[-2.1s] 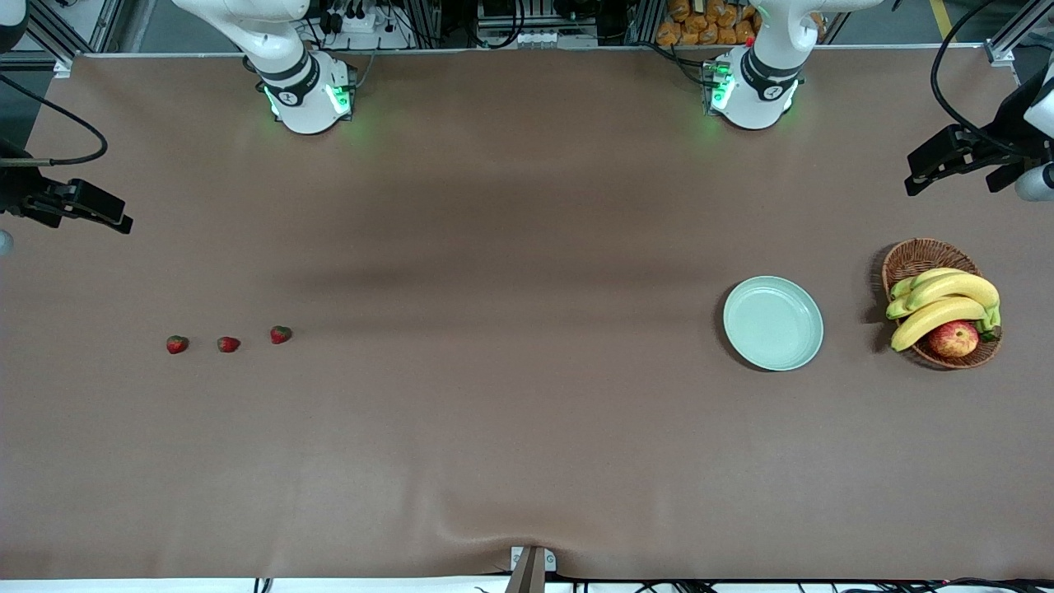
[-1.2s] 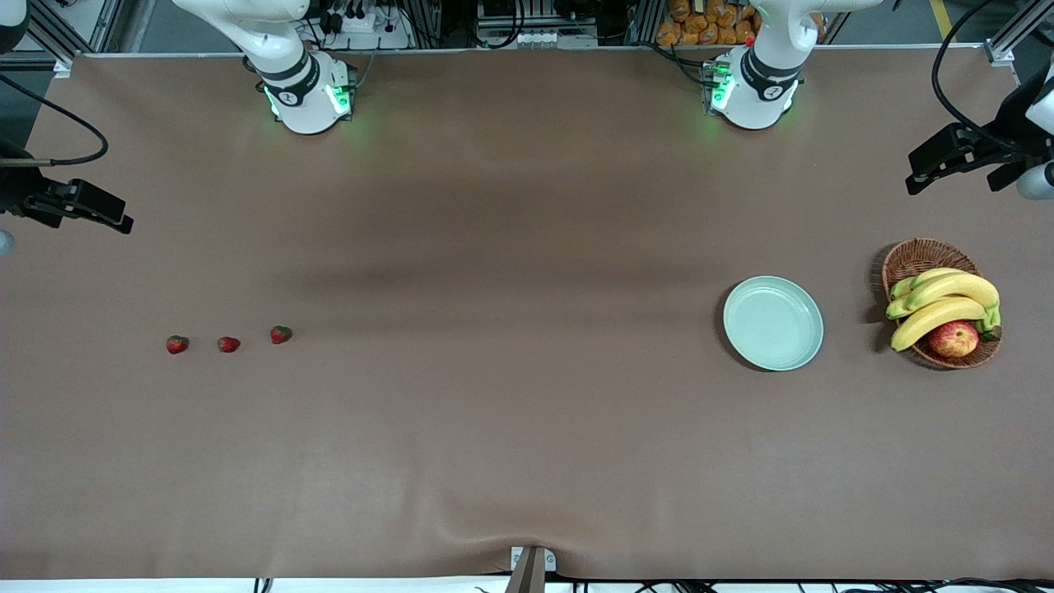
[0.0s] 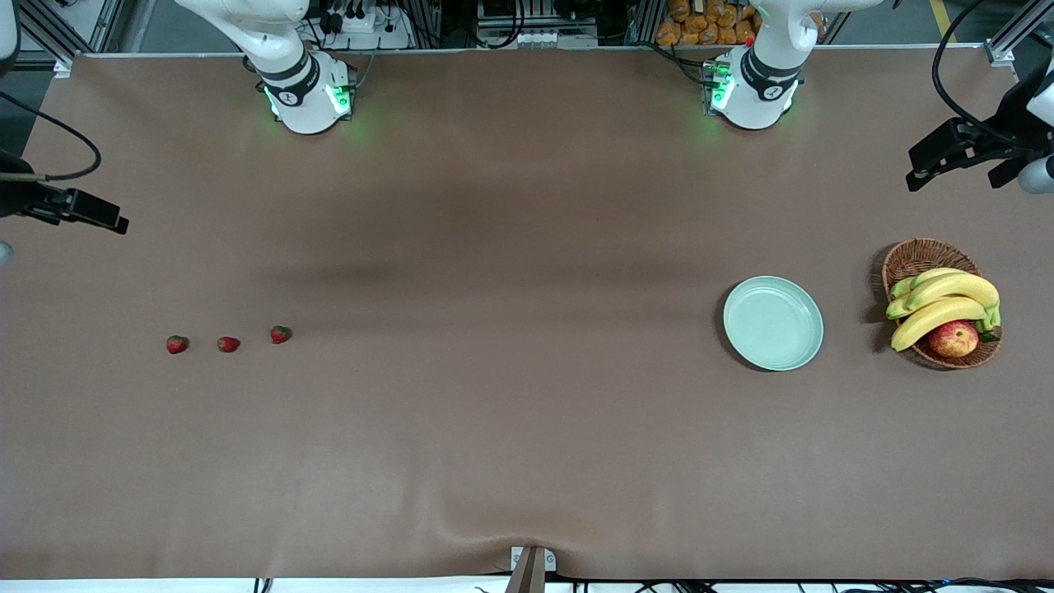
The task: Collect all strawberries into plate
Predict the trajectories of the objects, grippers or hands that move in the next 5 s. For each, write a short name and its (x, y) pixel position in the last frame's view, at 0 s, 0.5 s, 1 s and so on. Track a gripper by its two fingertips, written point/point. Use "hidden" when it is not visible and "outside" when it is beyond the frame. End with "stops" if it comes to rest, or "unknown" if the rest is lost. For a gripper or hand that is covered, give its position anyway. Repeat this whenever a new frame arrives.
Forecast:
red strawberry: (229, 344) (229, 344) (229, 344) (229, 344) (229, 344) hidden hidden hidden (204, 350) (212, 351) (261, 345)
robot's left gripper: (912, 186)/(988, 182) (908, 186)/(984, 182) (905, 186)/(981, 183) (902, 184)/(978, 181) (900, 182)/(976, 179) (900, 177)/(977, 174) (901, 177)/(978, 174) (900, 175)/(977, 173) (900, 175)/(976, 173) (896, 177)/(973, 176) (883, 198)/(957, 197)
robot's right gripper: (63, 219)/(125, 228) (93, 263)/(147, 273) (135, 305)/(182, 314) (167, 326)/(209, 336) (192, 340)/(230, 350) (203, 337)/(240, 347) (214, 338)/(241, 345) (221, 341)/(234, 344) (197, 342)/(211, 346) (211, 345)/(227, 347) (255, 342)/(272, 341)

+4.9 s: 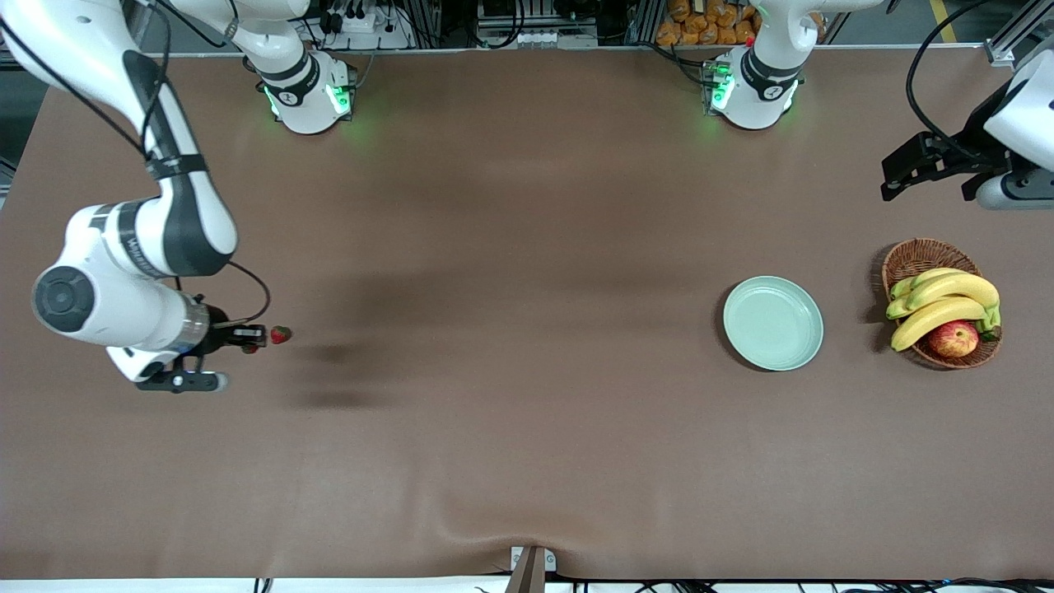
red strawberry: (249, 346) (319, 341) hidden hidden hidden hidden hidden hidden (550, 336) hidden hidden
robot's left gripper: (886, 195)/(960, 194) (851, 214)/(923, 217) (774, 241)/(841, 243) (710, 257)/(773, 260) (677, 267)/(735, 266) (657, 284)/(711, 281) (635, 289)/(687, 286) (613, 297)/(662, 290) (547, 309)/(593, 306) (542, 343)/(583, 345) (531, 332)/(564, 336)
robot's right gripper: (246, 341)/(262, 341) (317, 338)/(334, 335) (387, 318)/(404, 312) (468, 312)/(483, 303) (531, 319)/(545, 310) (542, 333)/(554, 325) (539, 341)/(572, 322) (504, 362)/(546, 343) (430, 383)/(477, 371) (365, 392)/(414, 387) (332, 378)/(381, 376)

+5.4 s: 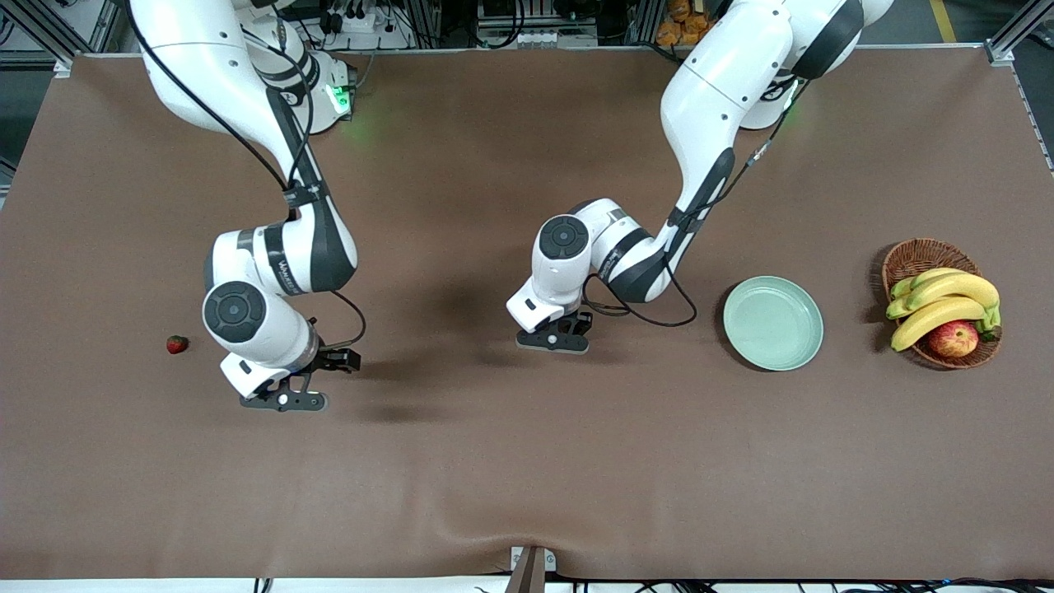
red strawberry: hidden hidden hidden hidden hidden hidden hidden (293, 346) (347, 351) (416, 348) (482, 341)
robot's left gripper: (538, 335)/(564, 337) (545, 338)/(559, 339) (600, 362)/(617, 361) (709, 344)/(728, 341) (764, 325)/(782, 323) (770, 319)/(786, 317) (781, 335)/(828, 328) (826, 322)/(887, 312) (800, 307)/(863, 301) (780, 309)/(843, 305) (753, 314)/(814, 312)
robot's right gripper: (299, 367)/(348, 369) (268, 353)/(315, 359) (235, 338)/(281, 345) (249, 324)/(292, 331) (245, 325)/(286, 335) (253, 326)/(293, 336) (263, 327)/(290, 333) (277, 331)/(291, 334) (339, 347)/(354, 347) (427, 362)/(441, 362) (500, 350)/(514, 350)

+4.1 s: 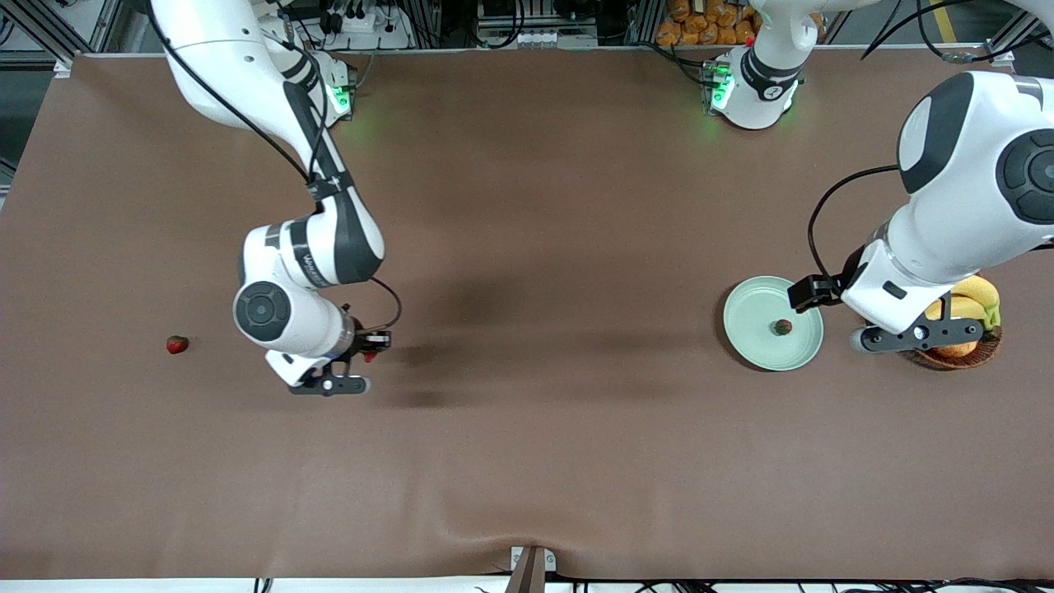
red strawberry: (369, 352) (435, 346) (500, 339) (548, 334) (553, 333) (553, 332) hidden hidden hidden hidden hidden
robot's left gripper: (800, 308)/(862, 301) (773, 314)/(835, 310) (750, 313)/(810, 311) (740, 309)/(798, 304) (722, 310)/(779, 306) (602, 310)/(653, 303) (542, 332)/(583, 315) (533, 344)/(568, 330) (540, 342)/(562, 334) (551, 345)/(565, 340) (675, 343)/(692, 339)
robot's right gripper: (363, 347)/(378, 347) (448, 364)/(462, 363) (516, 344)/(530, 344) (546, 326)/(559, 327) (528, 335)/(563, 338) (423, 360)/(467, 365) (280, 361)/(325, 364) (184, 344)/(232, 347) (144, 339)/(191, 342) stops

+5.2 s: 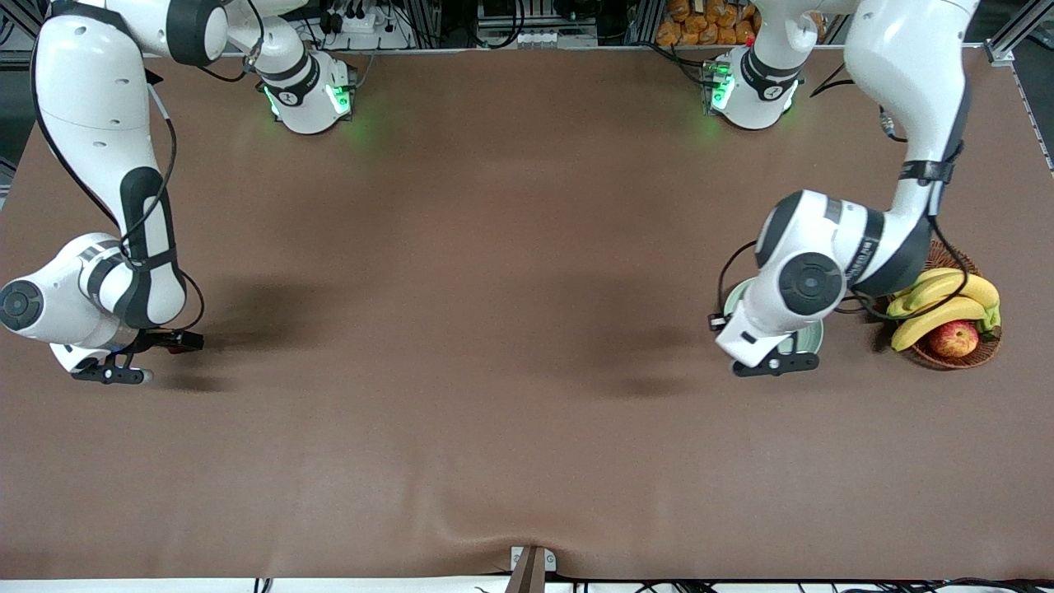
red strawberry: hidden hidden hidden (178, 359) (263, 368) (379, 359) hidden hidden hidden (538, 339) (538, 339)
robot's left gripper: (731, 328)/(748, 325) (753, 316)/(777, 314) (770, 316)/(824, 312) (718, 304)/(776, 301) (685, 306)/(743, 300) (676, 304)/(734, 299) (673, 307)/(730, 302) (661, 304)/(716, 301) (621, 306)/(673, 304) (585, 310)/(633, 304) (534, 329)/(578, 322)
robot's right gripper: (156, 341)/(198, 344) (170, 343)/(193, 345) (175, 346)/(189, 346) (176, 355)/(190, 353) (260, 369)/(275, 363) (373, 362)/(387, 356) (470, 351)/(484, 347) (523, 340)/(537, 338) (533, 340)/(558, 336) (480, 358)/(525, 355) (390, 365)/(439, 365)

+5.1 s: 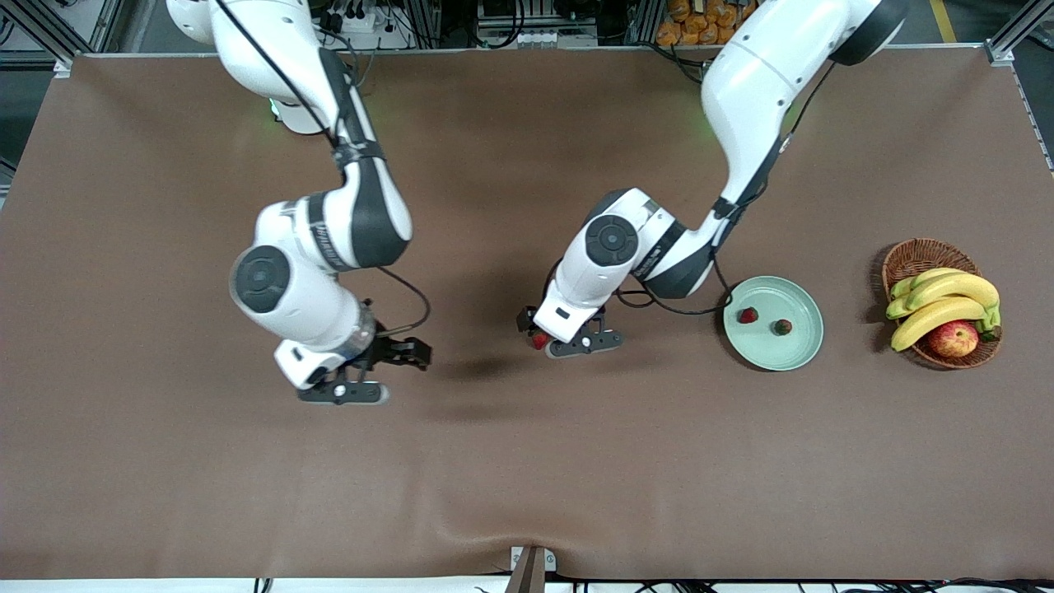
red strawberry: (538, 339) hidden hidden hidden hidden hidden hidden (767, 331) stops
robot's left gripper: (530, 332)/(573, 325) (519, 342)/(554, 335) (526, 345)/(545, 342) (566, 344)/(581, 340) (702, 329)/(719, 325) (761, 325)/(776, 321) (766, 333)/(805, 325) (834, 299)/(896, 289) (871, 233)/(946, 228) (894, 228)/(968, 226) (898, 208)/(973, 207)
robot's right gripper: (372, 365)/(421, 365) (277, 340)/(332, 339) (185, 300)/(246, 298) (114, 250)/(178, 250) (66, 224)/(133, 221) (64, 216)/(130, 214) (60, 209)/(126, 207) (61, 206)/(128, 203) (58, 203)/(125, 201) (41, 200)/(110, 199) (39, 200)/(109, 198)

